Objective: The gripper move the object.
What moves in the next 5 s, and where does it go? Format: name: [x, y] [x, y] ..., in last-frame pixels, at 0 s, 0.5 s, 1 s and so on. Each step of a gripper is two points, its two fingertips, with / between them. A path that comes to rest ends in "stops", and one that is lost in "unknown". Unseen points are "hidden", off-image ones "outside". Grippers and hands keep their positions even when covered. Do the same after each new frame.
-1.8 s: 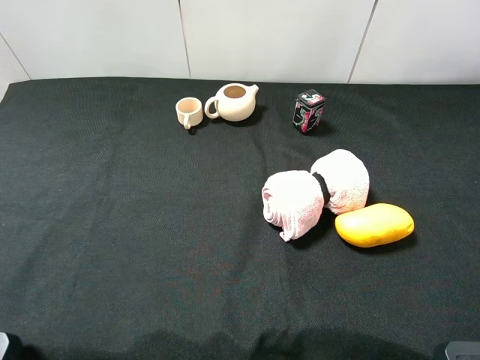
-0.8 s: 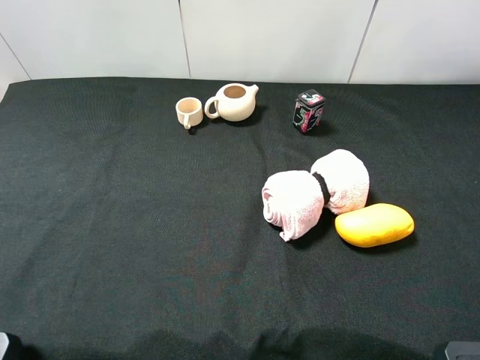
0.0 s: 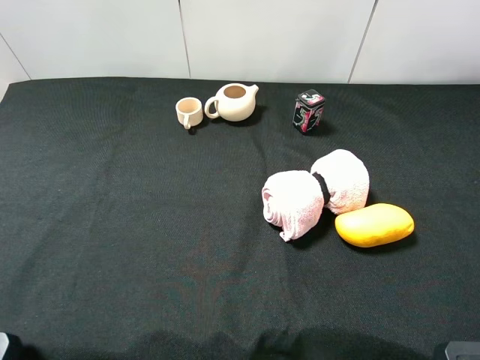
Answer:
black robot gripper: outside outside outside outside [445, 61]/[478, 47] [409, 52]/[463, 36] [367, 43]/[422, 27] [331, 50]/[376, 30] [315, 69]/[355, 48] [304, 90]/[341, 67] [300, 107]/[335, 85]

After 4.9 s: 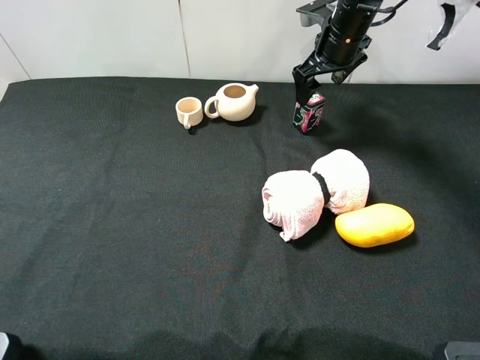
small black and pink box: [309, 111] [309, 111] [309, 111] [309, 111] [309, 111] [309, 111] [309, 111] [312, 109] [321, 97] [338, 51] [348, 25]
black robot gripper: [301, 105]/[337, 83] [296, 114]/[331, 92] [293, 121]/[327, 99] [290, 129]/[325, 107] [289, 132]/[323, 111] [289, 135]/[322, 113] [295, 132]/[318, 117] [301, 129]/[318, 118] [308, 117]/[326, 105] [323, 71]/[342, 60] [332, 46]/[352, 33]

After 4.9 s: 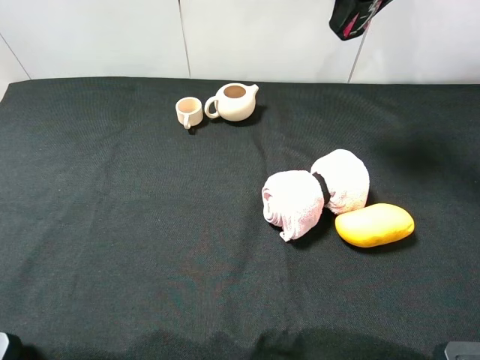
small black and pink box: [352, 12] [336, 65] [284, 83] [268, 123] [253, 149] [244, 157] [243, 168] [246, 183] stops
black robot gripper: [336, 33]/[356, 21] [319, 86]/[340, 73] [270, 106]/[289, 92] [256, 145]/[273, 131] [243, 172]/[259, 157] [235, 180]/[251, 165] [235, 190]/[250, 176] [239, 205]/[254, 190] [239, 207]/[254, 193] [238, 208]/[255, 192] [234, 213]/[259, 188]

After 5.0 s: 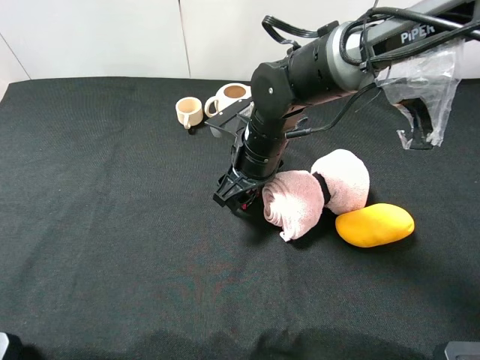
black robot gripper: [234, 212]/[259, 188] [229, 215]/[262, 184] [228, 204]/[264, 173] [250, 161]/[287, 130] outside outside outside outside outside outside outside

